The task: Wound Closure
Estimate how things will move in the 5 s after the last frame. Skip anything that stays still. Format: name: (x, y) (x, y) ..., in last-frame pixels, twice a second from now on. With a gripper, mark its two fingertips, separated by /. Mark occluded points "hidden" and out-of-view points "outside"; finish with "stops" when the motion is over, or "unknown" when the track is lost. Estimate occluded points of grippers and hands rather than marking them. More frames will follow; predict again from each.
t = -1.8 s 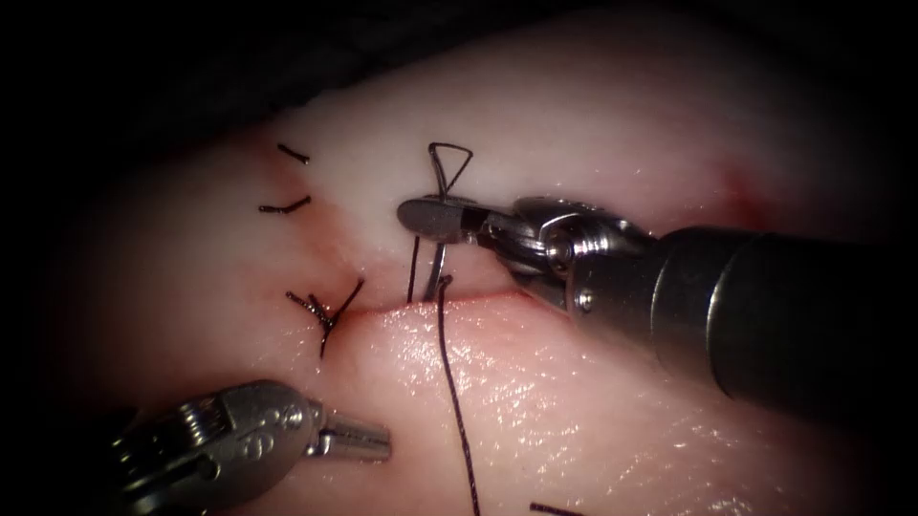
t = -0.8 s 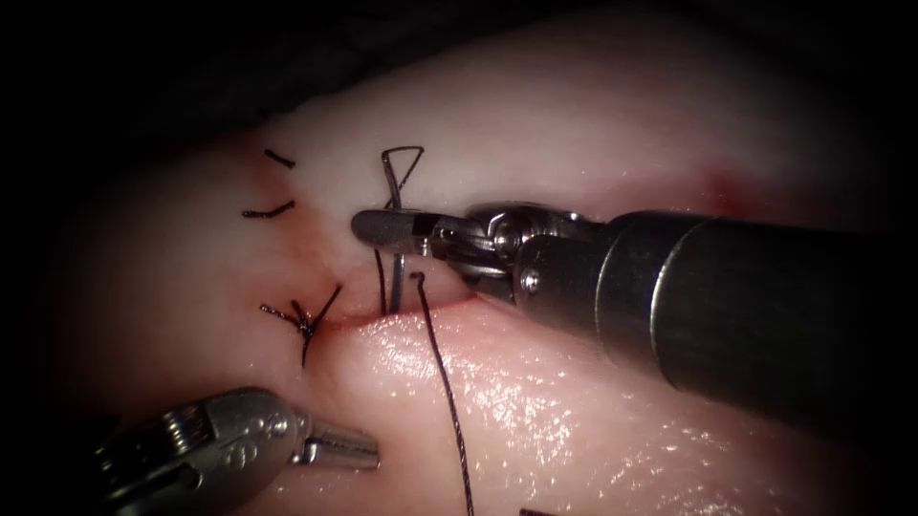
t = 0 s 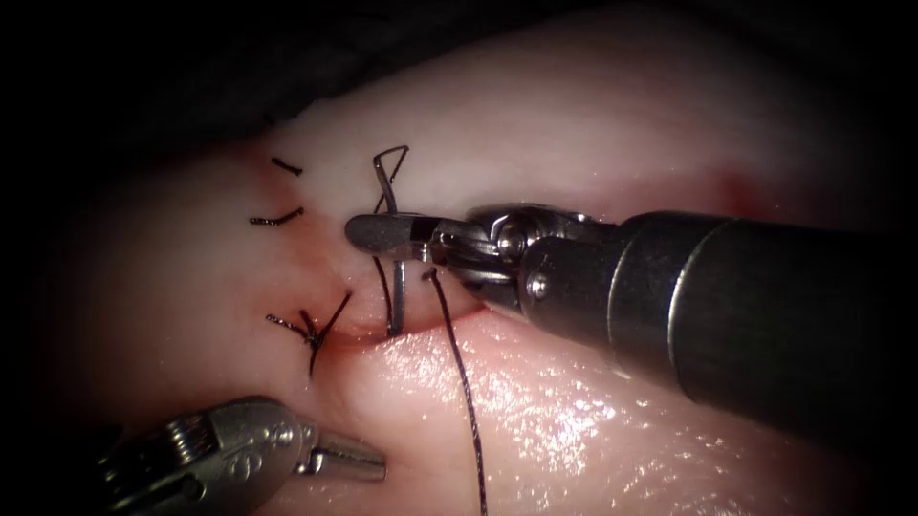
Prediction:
curved metal suture needle: (394, 252) (396, 262) (390, 269) (391, 276) (391, 282) (355, 374) (350, 384) (390, 341) (410, 301) (414, 297) (416, 308)
black suture thread: (430, 318) (430, 318) (430, 321) (434, 325) (437, 329) (427, 359) (423, 365) (452, 330) (423, 301) (426, 302) (427, 308)
left gripper: (383, 460)/(382, 474) (379, 472)/(377, 484) (377, 476)/(376, 489) (378, 480)/(376, 492) (379, 484)/(376, 495) (377, 476)/(376, 490) (372, 484)/(369, 496) (331, 383)/(327, 457) (387, 344)/(372, 441) (401, 334)/(388, 410) (425, 353)/(415, 381)
right gripper: (349, 226)/(344, 232) (349, 234)/(344, 239) (340, 238)/(336, 244) (342, 246)/(338, 251) (344, 254)/(340, 259) (315, 326)/(311, 332) (310, 340)/(306, 345) (351, 295)/(346, 301) (427, 294)/(417, 310) (485, 275)/(472, 295) (515, 274)/(496, 305)

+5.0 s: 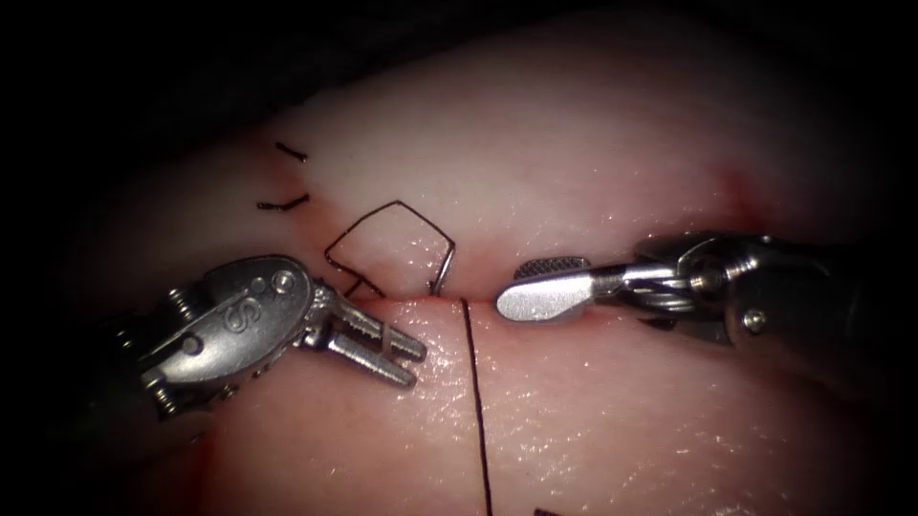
curved metal suture needle: (416, 308) (379, 330) (344, 347) (278, 338) (215, 286) (175, 301) (184, 355) (177, 396) (90, 299) hidden hidden
black suture thread: (427, 308) (452, 330) (459, 351) (439, 346) (396, 319) (391, 313) (400, 324) (381, 384) (341, 376) (330, 358) (337, 351)
left gripper: (425, 353)/(415, 381) (410, 334)/(404, 355) (376, 314)/(373, 321) (273, 360)/(259, 399) (160, 375)/(150, 437) (118, 402)/(110, 459) (136, 477)/(128, 505) outside (34, 370)/(32, 421) outside outside
right gripper: (515, 274)/(496, 305) (502, 298)/(486, 334) (501, 301)/(483, 338) (523, 288)/(505, 342) (482, 282)/(457, 369) (393, 313)/(363, 392) (372, 346)/(361, 371) outside (380, 403)/(387, 509) (380, 318)/(372, 430) (341, 358)/(339, 378)

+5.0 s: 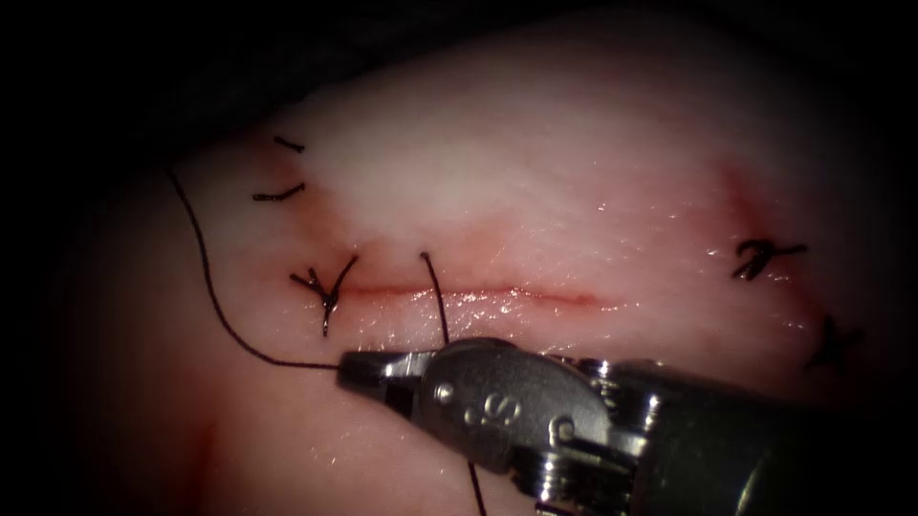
black suture thread: (337, 351) (337, 380) (333, 387) (328, 386) (313, 384) (321, 379) (354, 368) (382, 358) (383, 360) (363, 369) (351, 384)
right gripper: (341, 358)/(339, 378) outside outside (336, 406)/(352, 478) (350, 336)/(357, 410) (351, 382)/(358, 414) (342, 402)/(368, 470) (339, 400)/(378, 498) (352, 352)/(380, 438) (356, 449)/(360, 472) outside

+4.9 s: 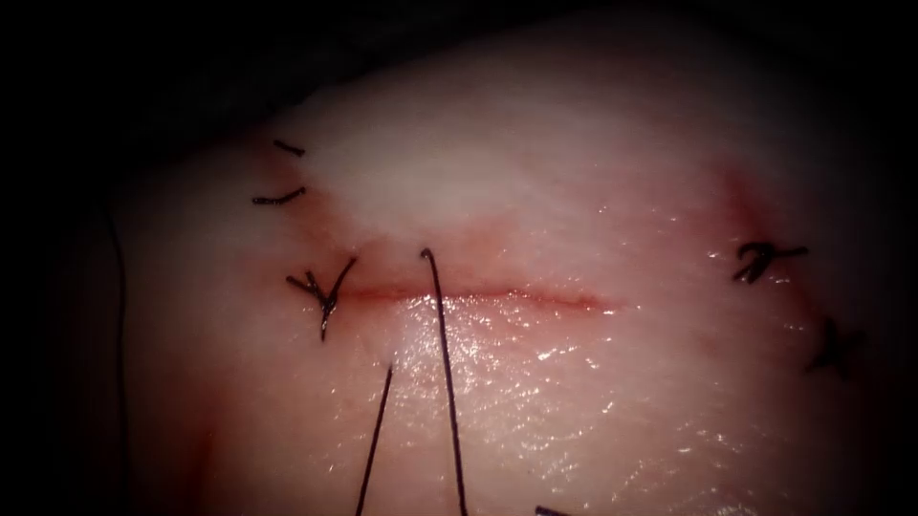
black suture thread: (351, 384) (351, 384) (351, 384) (345, 384) (334, 384) (366, 401) stops
right gripper: outside outside (356, 381)/(359, 400) outside outside (409, 421)/(465, 512) (504, 250)/(530, 334) (479, 185)/(497, 287) (358, 300)/(381, 403) (378, 322)/(401, 420) (333, 347)/(352, 417)

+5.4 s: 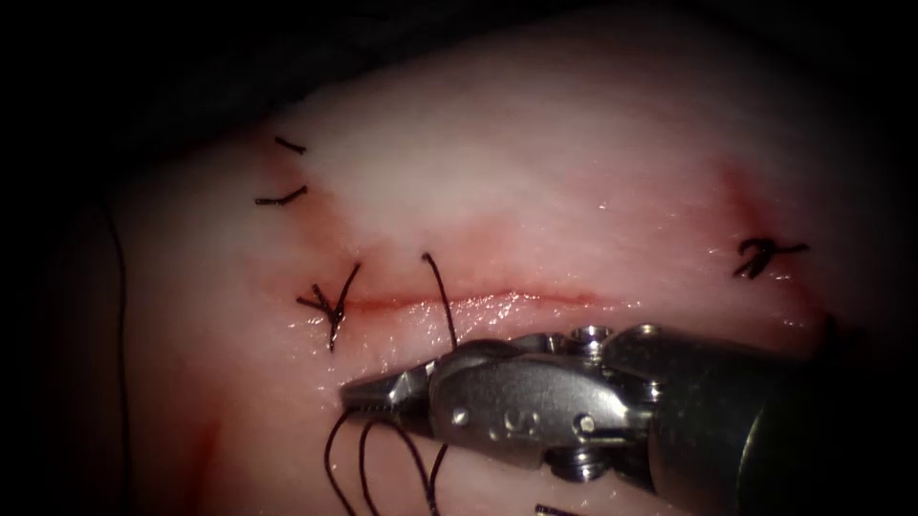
black suture thread: (356, 407) (337, 384) (308, 380) (308, 380) (308, 380) (308, 380) (304, 383) (319, 382) (348, 378) (396, 357) (405, 312)
right gripper: (341, 391)/(344, 407) outside outside outside outside (374, 337)/(406, 437) (357, 383)/(371, 430) outside outside outside (349, 328)/(382, 430)

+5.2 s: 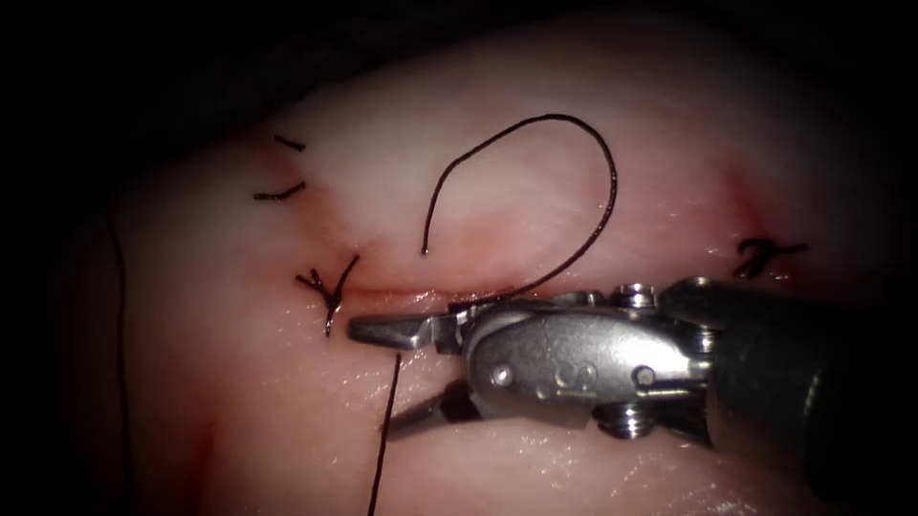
curved metal suture needle: hidden hidden hidden hidden hidden hidden (57, 258) (60, 261) (63, 261) (65, 261) (95, 267)
black suture thread: (409, 294) (409, 308) (390, 365) (356, 339) (322, 313) (321, 311) (327, 315) (327, 315) (332, 315) (336, 315) (341, 315)
left gripper: outside outside outside outside (40, 315)/(44, 358) (50, 320)/(55, 363) (63, 325)/(67, 368) (67, 328)/(72, 371) (70, 327)/(74, 370) (73, 326)/(77, 369) (110, 330)/(115, 370)
right gripper: (349, 328)/(382, 430) (356, 384)/(361, 406) (387, 514)/(393, 514) outside outside outside outside (331, 419)/(387, 507) (337, 452)/(371, 509) (343, 486)/(355, 511) (340, 510)/(349, 514)

